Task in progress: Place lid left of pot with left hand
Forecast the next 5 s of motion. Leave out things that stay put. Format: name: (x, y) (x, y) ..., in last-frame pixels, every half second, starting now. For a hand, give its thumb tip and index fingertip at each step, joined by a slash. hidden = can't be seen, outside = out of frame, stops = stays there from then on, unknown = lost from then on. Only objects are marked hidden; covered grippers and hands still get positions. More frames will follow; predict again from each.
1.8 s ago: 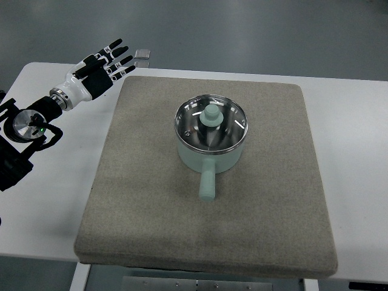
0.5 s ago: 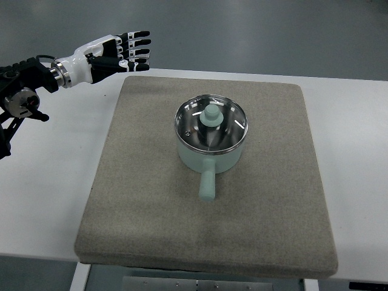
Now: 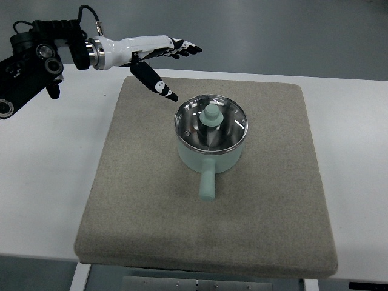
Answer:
white and black five-fingered robot hand: (177, 100)/(201, 50) (192, 102)/(237, 64) (198, 115)/(241, 89) (203, 125)/(243, 109) (202, 123)/(236, 110) (202, 122)/(230, 111) (202, 119)/(224, 111) (204, 117)/(221, 112) (205, 116)/(221, 112) (205, 115)/(221, 110) (205, 113)/(221, 109)

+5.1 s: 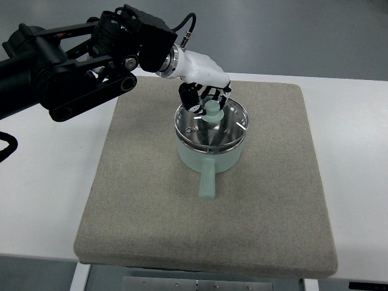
glass lid with mint green knob: (212, 120) (213, 114) (211, 107) (198, 97) (155, 87) (134, 99) (137, 112) (143, 121) stops
white and black five-fingered robot hand: (206, 113)/(221, 109) (206, 104)/(221, 99) (202, 97)/(217, 92) (192, 89)/(208, 82) (149, 82)/(163, 74) (127, 95)/(139, 86) (131, 109)/(142, 99) (135, 119)/(149, 105) (141, 100)/(151, 60) (124, 44)/(116, 15) (124, 43)/(121, 27)

